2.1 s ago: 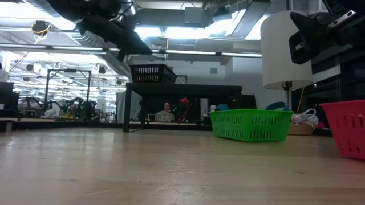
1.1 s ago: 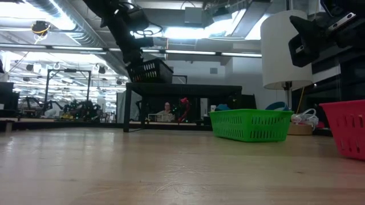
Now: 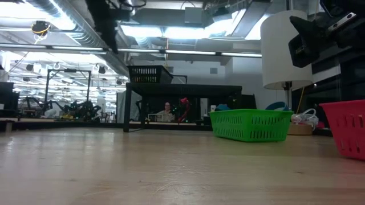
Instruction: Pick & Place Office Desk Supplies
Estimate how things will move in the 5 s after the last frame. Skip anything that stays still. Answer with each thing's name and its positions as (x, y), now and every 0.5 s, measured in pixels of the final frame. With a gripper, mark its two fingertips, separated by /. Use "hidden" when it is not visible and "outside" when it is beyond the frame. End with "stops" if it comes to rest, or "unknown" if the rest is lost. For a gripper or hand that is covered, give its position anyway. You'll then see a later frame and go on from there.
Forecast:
robot's left gripper: (116, 49)/(116, 49) (108, 71)/(108, 71) (119, 75)/(119, 75) (128, 77)/(128, 77) (131, 75)/(131, 75) (132, 75)/(132, 75) (119, 69)/(118, 69) outside outside (165, 27)/(160, 25) (117, 52)/(112, 50)
robot's right gripper: outside/(291, 19) outside/(291, 17) outside/(289, 19) outside/(289, 19) outside/(289, 19) outside/(289, 19) outside/(290, 18) outside/(291, 4) outside/(275, 11) (270, 20)/(267, 40) (251, 26)/(252, 44)

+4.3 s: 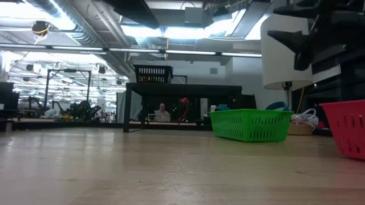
green plastic basket: (251, 125) (251, 125) (251, 125) (251, 125) (251, 125) (251, 125) (250, 124) (243, 110) (213, 48) (201, 55) (197, 67)
robot's left gripper: (150, 21)/(141, 13) (139, 34)/(137, 36) (72, 31)/(46, 15) (34, 44)/outside (31, 43)/outside (29, 45)/outside (28, 50)/outside (28, 50)/outside (28, 50)/outside (52, 44)/(18, 29) (63, 35)/(29, 20)
robot's right gripper: (273, 11)/(268, 32) (266, 25)/(263, 45) (239, 40)/(248, 49) (245, 87)/(259, 90) (257, 104)/(271, 105) (258, 117)/(272, 118) (255, 122)/(263, 123) (258, 118)/(258, 118) (218, 48)/(219, 48) (219, 52)/(219, 52) (209, 76)/(210, 76)

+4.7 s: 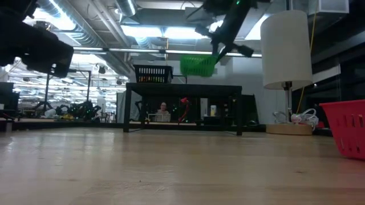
green plastic basket: (198, 65) (195, 68) (192, 71) (189, 74) stops
robot's left gripper: (63, 47)/(34, 33) (70, 37)/(40, 24) (66, 36)/(33, 21) (65, 36)/(32, 21) (65, 37)/(32, 22) (65, 41)/(32, 26) (65, 43)/(32, 29) (64, 47)/(31, 33) (63, 54)/(30, 41) (61, 58)/(28, 46) (62, 59)/(29, 46)
robot's right gripper: (211, 65)/(212, 65) (210, 76)/(211, 76) (207, 74)/(207, 74) (203, 77)/(204, 77) (202, 78)/(203, 78) (201, 77)/(204, 78) (198, 75)/(206, 80) (208, 63)/(218, 66) (233, 53)/(243, 54) (292, 59)/(304, 59) outside

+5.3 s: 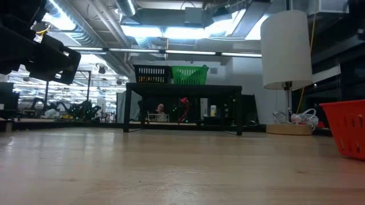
red plastic basket: (349, 128) (347, 128) (345, 130) (314, 59) (269, 24) (238, 38) (235, 51) (231, 58) (229, 65) (228, 67) (227, 70)
robot's right gripper: outside outside outside (353, 71)/(353, 71) (268, 36)/(268, 36) (251, 52)/(251, 52) (245, 60)/(245, 60) (242, 63)/(242, 63) (239, 74)/(239, 74) stops

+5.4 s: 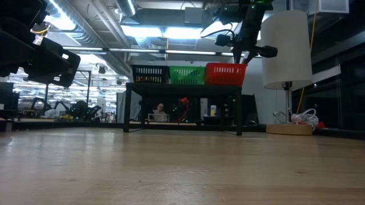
robot's left gripper: (60, 63)/(28, 51) (60, 63)/(28, 51) (60, 63)/(28, 51) (60, 64)/(27, 52) (60, 69)/(28, 57) stops
robot's right gripper: (236, 73)/(239, 74) (235, 73)/(239, 74) (238, 70)/(238, 71) (233, 61)/(242, 64) (245, 62)/(245, 62) (249, 71)/(250, 71) (246, 76)/(246, 76) (244, 76)/(244, 76) (242, 76)/(242, 76) (256, 75)/(256, 75) (258, 68)/(258, 68)

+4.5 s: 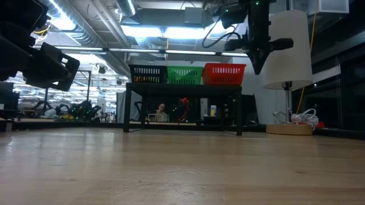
robot's left gripper: (59, 70)/(26, 59) (59, 70)/(27, 59) (59, 70)/(27, 59) (59, 70)/(27, 59) (59, 70)/(27, 59) (59, 70)/(27, 59) (64, 65)/(33, 54) (55, 6)/outside outside outside outside
robot's right gripper: (256, 75)/(256, 75) (258, 68)/(258, 68) (238, 63)/(238, 63) (230, 77)/(230, 77) (224, 79)/(224, 79) (219, 76)/(219, 76) (210, 55)/(211, 55) outside outside outside (283, 15)/(283, 16)

